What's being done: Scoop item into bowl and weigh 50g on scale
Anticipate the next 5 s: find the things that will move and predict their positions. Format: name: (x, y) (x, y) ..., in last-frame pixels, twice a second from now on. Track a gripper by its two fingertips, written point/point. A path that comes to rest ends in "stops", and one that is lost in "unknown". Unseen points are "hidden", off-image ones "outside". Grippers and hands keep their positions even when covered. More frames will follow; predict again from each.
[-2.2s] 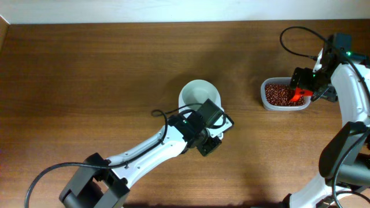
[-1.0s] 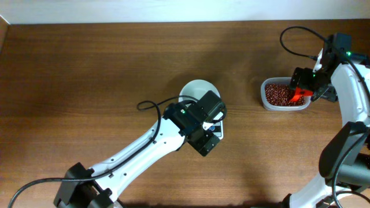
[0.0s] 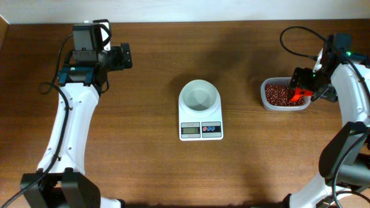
red plastic scoop: (300, 94) (300, 94) (300, 94) (300, 94) (300, 94) (298, 93) (296, 92) (295, 92) (289, 93) (286, 93) (289, 91)
robot's left gripper: (99, 57)/(128, 54) (100, 60)/(129, 57) (143, 96)/(169, 99) (172, 123)/(199, 132) (181, 130)/(206, 143) stops
robot's right gripper: (293, 86)/(321, 95) (293, 86)/(321, 95) (293, 86)/(321, 95) (293, 86)/(321, 95) (293, 88)/(321, 97) (304, 90)/(323, 97) (294, 90)/(304, 93) (297, 92)/(301, 92) (287, 92)/(287, 92) (287, 92)/(288, 92) (302, 93)/(302, 93)

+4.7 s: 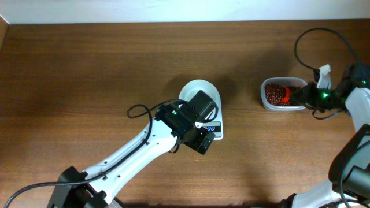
red plastic scoop: (287, 94) (291, 88) (295, 82) (295, 75) (250, 78) (217, 81) (209, 83) (207, 85) (205, 87) (201, 88) (199, 87)
robot's right gripper: (290, 96)/(290, 96) (304, 91)/(304, 91) (307, 87)/(307, 87) (313, 82)/(313, 82) (260, 82)/(260, 82) (222, 83)/(222, 83) (219, 81)/(219, 81) (215, 84)/(215, 84) (211, 87)/(211, 87) (209, 90)/(209, 90) (207, 91)/(207, 91)

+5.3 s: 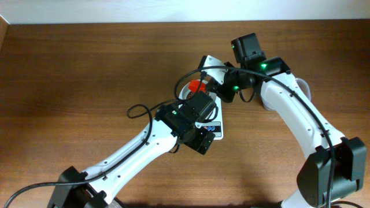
red plastic scoop: (198, 87) (254, 77) (294, 86) (286, 96) (290, 90) (291, 89) (287, 84) (283, 81) (267, 80) (232, 82) (202, 83)
robot's right gripper: (207, 87)/(207, 87) (257, 67)/(257, 67) (300, 86)/(300, 86) (286, 94)/(287, 95) (299, 90)/(299, 90) (299, 89)/(299, 89) (297, 86)/(297, 86) (293, 82)/(293, 82) (278, 80)/(278, 81) (226, 80)/(226, 80) (213, 83)/(213, 83)

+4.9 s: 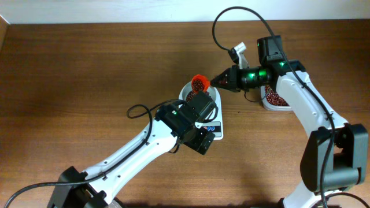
red plastic scoop: (201, 83) (206, 83) (206, 82) (206, 82) (205, 82) (207, 78) (211, 73) (209, 75) (208, 81) (212, 77) (228, 74)
robot's right gripper: (212, 83)/(212, 83) (214, 83)/(214, 83) (213, 83)/(213, 83) (214, 82)/(214, 82) (214, 82)/(214, 82) (222, 77)/(222, 77) (223, 71)/(223, 71) (214, 79)/(214, 79) (216, 78)/(216, 78) (213, 81)/(213, 81) (250, 70)/(250, 70)

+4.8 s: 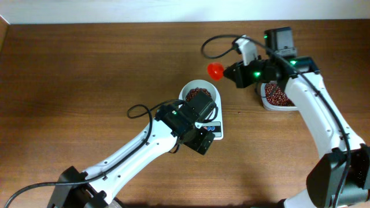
red plastic scoop: (217, 71) (245, 78) (274, 85) (282, 90) (287, 92) (290, 94) (286, 88) (290, 88) (293, 87) (267, 81) (235, 75)
robot's right gripper: (225, 73)/(225, 73) (296, 80)/(296, 80) (304, 84)/(304, 84) (282, 88)/(282, 88) (299, 86)/(299, 86) (287, 92)/(287, 92) (293, 87)/(293, 87) (298, 87)/(298, 87) (301, 88)/(301, 88) (305, 76)/(305, 76) (241, 72)/(241, 72)

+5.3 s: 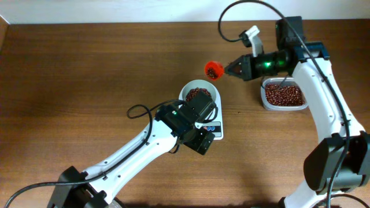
red plastic scoop: (215, 70) (206, 80) (206, 80) (204, 80) (227, 74) (273, 74) (296, 83) (300, 92) (296, 94) (290, 94) (285, 94)
robot's right gripper: (225, 70)/(225, 70) (213, 80)/(214, 80) (214, 80)/(214, 80) (212, 80)/(212, 80) (230, 72)/(230, 72) (293, 72)/(293, 72) (303, 85)/(304, 85) (301, 90)/(302, 90) (290, 95)/(290, 95) (284, 90)/(284, 90) (284, 86)/(284, 86)

